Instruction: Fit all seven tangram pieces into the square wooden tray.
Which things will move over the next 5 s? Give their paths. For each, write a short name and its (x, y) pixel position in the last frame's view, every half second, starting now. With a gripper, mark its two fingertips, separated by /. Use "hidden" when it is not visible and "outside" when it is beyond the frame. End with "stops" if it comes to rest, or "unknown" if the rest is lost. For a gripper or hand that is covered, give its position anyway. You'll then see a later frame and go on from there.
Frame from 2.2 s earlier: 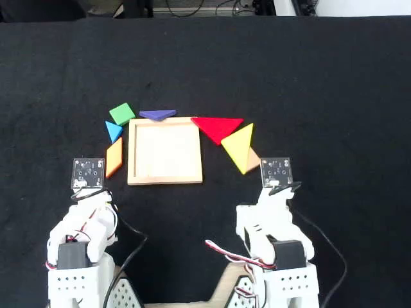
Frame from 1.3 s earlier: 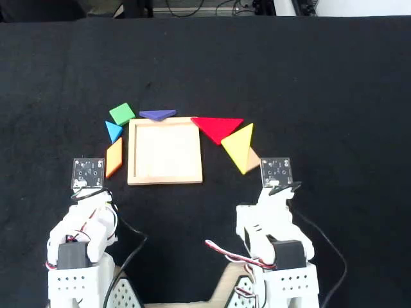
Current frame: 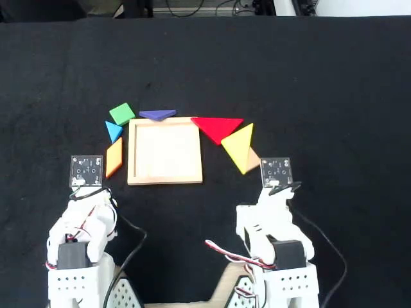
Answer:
red large triangle: (217, 128) (217, 128) (217, 128) (217, 128) (217, 128) (217, 128) (217, 128) (217, 128) hidden hidden (216, 118)
left gripper: (96, 202)/(101, 202) (82, 185)/(87, 185) (54, 172)/(60, 170) (37, 156)/(44, 154) (60, 130)/(67, 129) (74, 140)/(81, 139) (77, 162)/(83, 161) (81, 167)/(87, 166) stops
right gripper: (253, 207)/(259, 207) (244, 175)/(250, 175) (262, 151)/(268, 150) (275, 129)/(281, 128) (271, 116)/(277, 114) (247, 108)/(256, 102) (212, 129)/(224, 116) (212, 137)/(225, 117) (213, 136)/(225, 116) (215, 135)/(225, 116) (214, 129)/(225, 110)

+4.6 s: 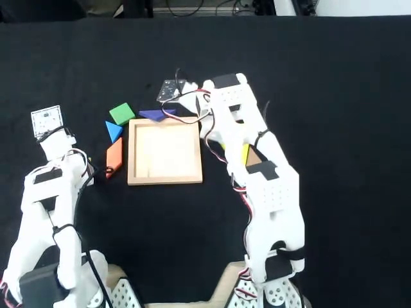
red large triangle: hidden (216, 118) (216, 119) (218, 119) (219, 120) (213, 111) (198, 104) (163, 137) (157, 201) (157, 201) hidden
purple triangle: (158, 115) (158, 115) (158, 115) (158, 115) (158, 115) (158, 115) (158, 115) hidden (157, 103) stops
left gripper: (80, 166)/(87, 164) (80, 166)/(87, 164) (80, 166)/(87, 164) (80, 166)/(87, 164) (80, 166)/(87, 164) (80, 166)/(87, 164) (80, 166)/(87, 164) (80, 166)/(87, 164) (78, 167)/(84, 165) (67, 171)/(73, 168) (58, 178)/(63, 175)
right gripper: (215, 135)/(225, 117) (214, 128)/(225, 108) (216, 129)/(225, 110) (214, 131)/(224, 112) (213, 132)/(222, 113) (213, 123)/(221, 106) (208, 116)/(214, 100) (182, 138)/(185, 123) (173, 173)/(175, 159) (169, 205)/(169, 188) (165, 213)/(163, 194)

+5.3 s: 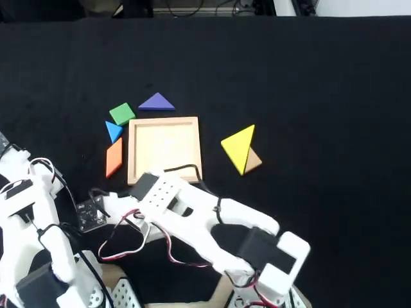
red large triangle: hidden (156, 201) (152, 199) (149, 199) (149, 201) (146, 201) (144, 201) (146, 189) (161, 166) (168, 159) (170, 168)
right gripper: (162, 219)/(158, 197) (159, 215)/(155, 191) (165, 197)/(161, 175) (163, 190)/(162, 171) (157, 193)/(157, 173) (142, 196)/(143, 178) (136, 194)/(139, 179) (138, 182)/(141, 168) (156, 160)/(160, 148) (161, 148)/(168, 137) (160, 155)/(166, 145)

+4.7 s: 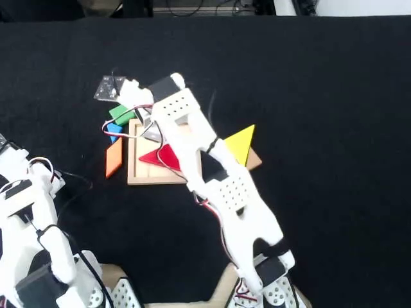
red large triangle: (168, 159) (171, 172) (173, 178) stops
square wooden tray: (164, 150) (169, 157) (172, 162) stops
yellow large triangle: (239, 147) (239, 147) (239, 147) (239, 147) (239, 147) (238, 147) (235, 147) (231, 149) (229, 157) (227, 164) (227, 165)
tan small triangle: (252, 160) (252, 160) (252, 160) (252, 160) hidden hidden (252, 160) (253, 159) (257, 158) (261, 158) hidden
left gripper: (52, 182)/(57, 178) (52, 181)/(57, 177) (53, 180)/(58, 176) (59, 177)/(64, 173) (63, 175)/(68, 171) (64, 175)/(69, 171) stops
right gripper: (160, 146)/(167, 135) (159, 160)/(166, 150) (178, 137)/(185, 128) (216, 129)/(228, 121) (229, 140)/(247, 133) (222, 144)/(247, 138) (219, 145)/(244, 138) (218, 145)/(240, 137) (213, 140)/(234, 132) (214, 138)/(234, 131) (235, 153)/(249, 148)

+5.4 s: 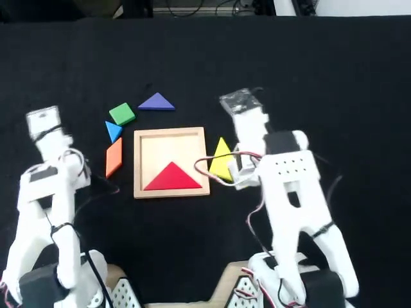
orange parallelogram: (114, 157) (114, 157) (114, 157) (114, 157) (114, 157) (113, 157) (111, 157) (104, 155) (118, 151) (116, 159) (98, 171)
left gripper: (77, 167)/(83, 166) (116, 141)/(124, 141) (119, 143)/(131, 142) (112, 151)/(127, 148) (106, 157)/(124, 153) (103, 158)/(121, 152) (100, 158)/(119, 149) (93, 157)/(112, 148) (108, 150)/(127, 145) (106, 156)/(124, 152) (85, 168)/(108, 162)
right gripper: (241, 173)/(253, 169) (271, 171)/(283, 171) (275, 171)/(287, 172) (273, 172)/(284, 172) (269, 173)/(280, 173) (263, 173)/(275, 173) stops

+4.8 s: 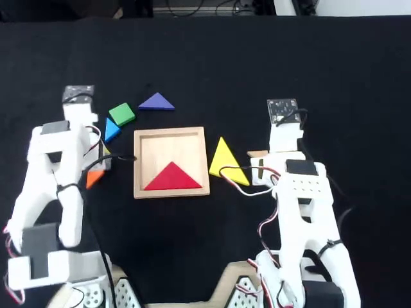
orange parallelogram: (96, 169) (100, 174) (101, 174) (103, 174) (104, 174) (102, 173) (101, 174) (101, 175) (101, 176) (105, 166) (114, 149)
left gripper: (87, 167)/(106, 162) (82, 171)/(112, 161) (84, 173)/(115, 163) (88, 176)/(117, 167) (92, 178)/(119, 171) (88, 172)/(116, 166) (89, 171)/(116, 169) (91, 173)/(117, 172) (92, 173)/(112, 173) (96, 161)/(115, 162) (105, 141)/(125, 141)

